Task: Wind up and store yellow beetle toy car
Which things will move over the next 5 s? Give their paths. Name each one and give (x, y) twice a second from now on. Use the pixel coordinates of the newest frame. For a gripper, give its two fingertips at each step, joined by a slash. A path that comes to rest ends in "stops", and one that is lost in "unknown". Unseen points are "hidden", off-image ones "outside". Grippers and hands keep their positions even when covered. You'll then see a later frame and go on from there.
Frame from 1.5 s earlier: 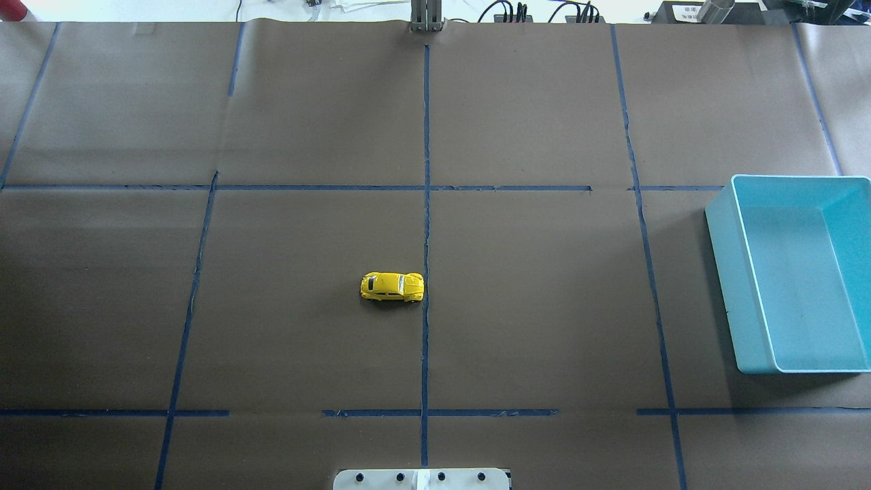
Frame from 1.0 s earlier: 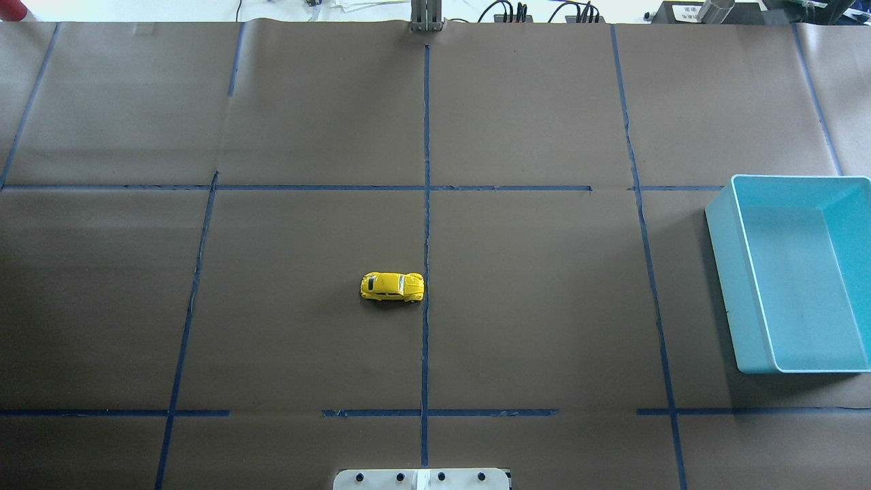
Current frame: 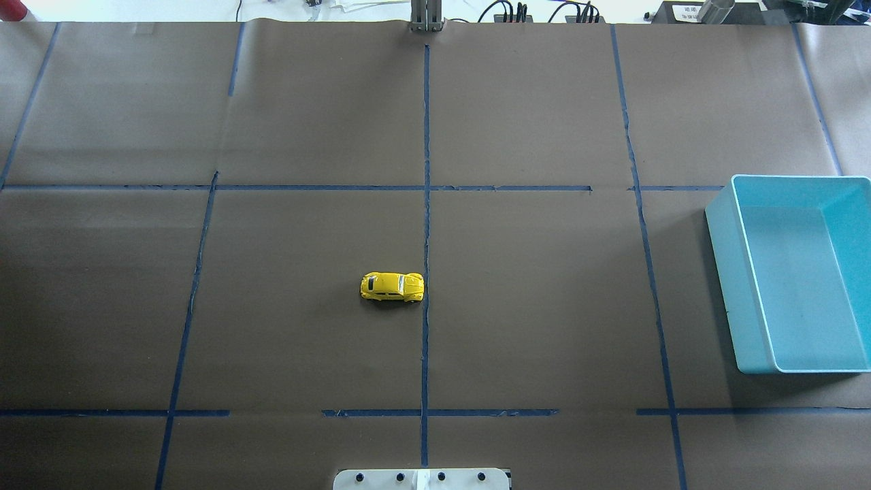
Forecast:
robot's left gripper: outside outside outside (96, 167)/(121, 207) (242, 197)/(259, 243) (331, 235)/(340, 285) (358, 243)/(357, 296) (382, 255)/(380, 307) (395, 258)/(393, 309) stops

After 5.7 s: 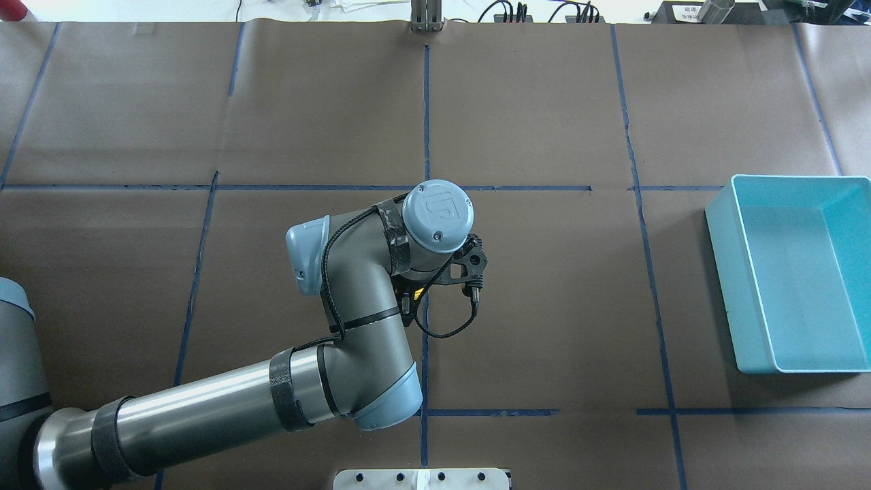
yellow beetle toy car: (392, 287) (392, 287) (392, 287) (393, 287) (399, 287) (419, 285) (437, 283) (447, 282) (445, 283) (437, 286) (419, 290)
robot's left gripper: (398, 264)/(396, 313) (399, 268)/(396, 315) (399, 270)/(396, 315) (399, 272)/(397, 309) (400, 279)/(398, 301) (417, 272)/(415, 295) (446, 269)/(443, 292) (452, 270)/(450, 293) (450, 271)/(448, 294) (444, 273)/(442, 296) (429, 278)/(427, 300)

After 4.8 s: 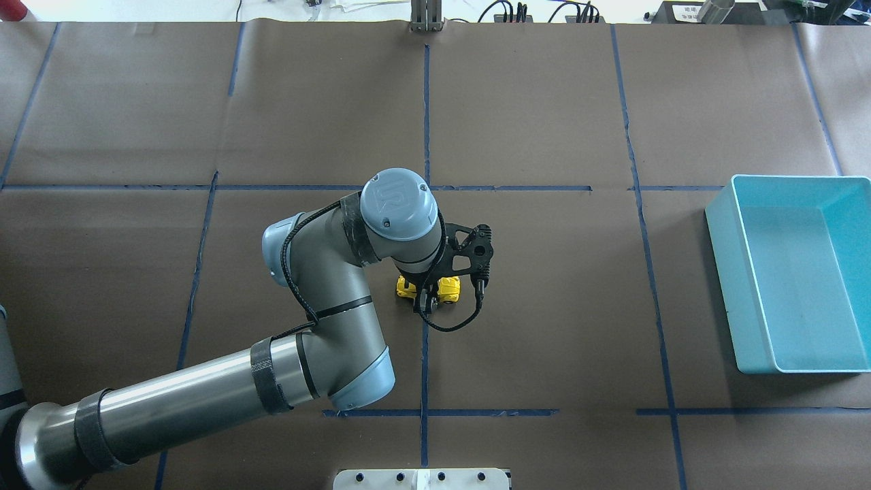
yellow beetle toy car: (429, 289) (405, 291) (407, 293) (514, 299) (626, 304) (678, 306) stops
robot's left gripper: (436, 276)/(434, 299) (414, 280)/(411, 302) (386, 276)/(382, 308) (332, 260)/(324, 311) (276, 248)/(266, 300) (209, 240)/(202, 293) (55, 212)/(60, 266) outside outside outside outside

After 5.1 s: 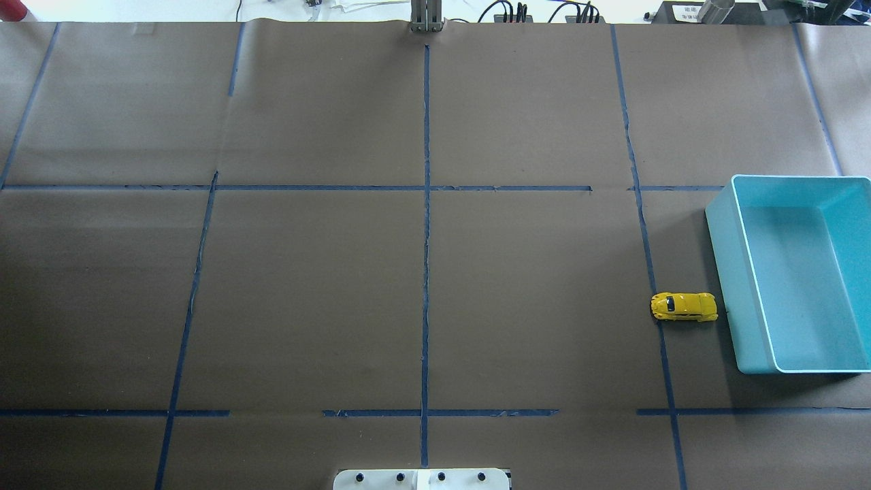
robot's right gripper: outside (835, 157)/outside (731, 181)/(771, 158) (709, 211)/(737, 178) (679, 262)/(689, 213) (685, 290)/(681, 235) (708, 298)/(694, 244) (713, 305)/(698, 252) (708, 320)/(691, 269) (700, 328)/(683, 279) (702, 330)/(685, 281)

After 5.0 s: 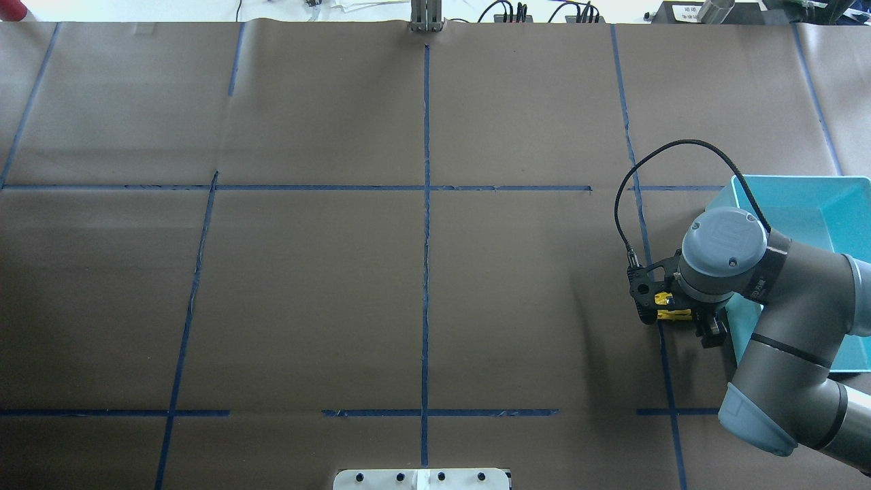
yellow beetle toy car: (685, 306) (685, 306) (687, 296) (716, 262) (798, 248) (825, 265) (817, 279) (803, 291) (793, 302) (788, 309) (788, 309)
robot's right gripper: (702, 330)/(685, 281) (695, 322)/(686, 292) (689, 309)/(682, 285) (717, 270)/(710, 244) (816, 257)/(805, 230) (841, 281)/(833, 255) (831, 288)/(824, 263) (809, 304)/(800, 280) (806, 316)/(791, 278) (826, 301)/(809, 250) outside

